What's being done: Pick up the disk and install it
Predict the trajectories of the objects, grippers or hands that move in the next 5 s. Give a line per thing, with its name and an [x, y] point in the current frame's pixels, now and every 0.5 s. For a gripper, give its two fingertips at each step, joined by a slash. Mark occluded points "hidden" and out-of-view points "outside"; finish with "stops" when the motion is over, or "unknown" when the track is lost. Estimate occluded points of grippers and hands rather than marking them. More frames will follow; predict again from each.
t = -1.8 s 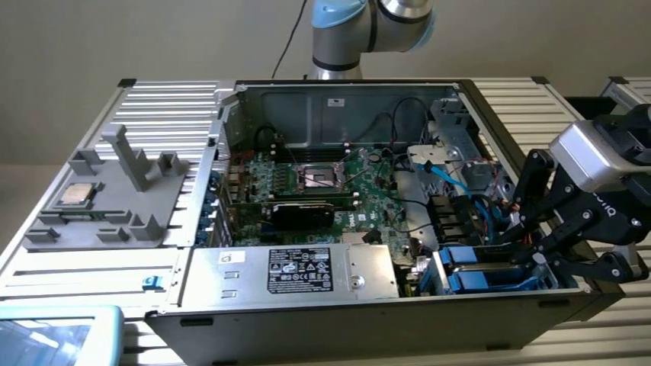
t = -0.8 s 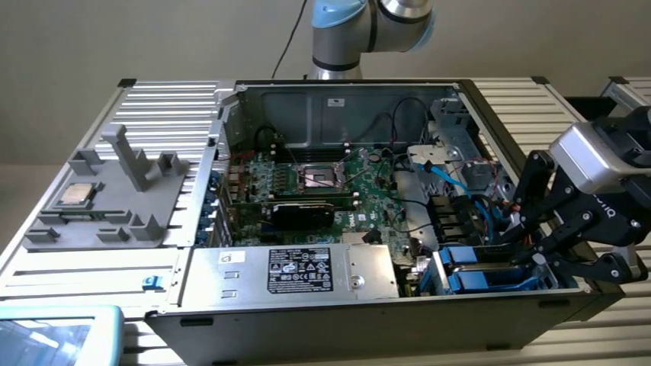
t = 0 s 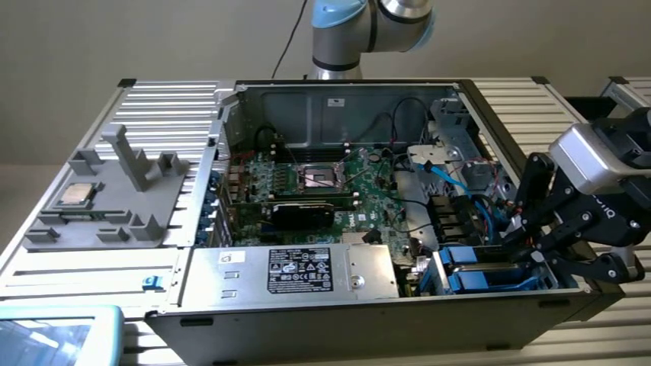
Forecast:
gripper: [512, 240]/[520, 256] [514, 245]/[518, 251] [515, 245]/[518, 251] [515, 245]/[519, 251] [515, 245]/[519, 251] [515, 244]/[519, 250] [517, 239]/[520, 246] [517, 239]/[521, 245] [518, 241]/[521, 248] [515, 240]/[519, 246] [508, 236]/[512, 241]

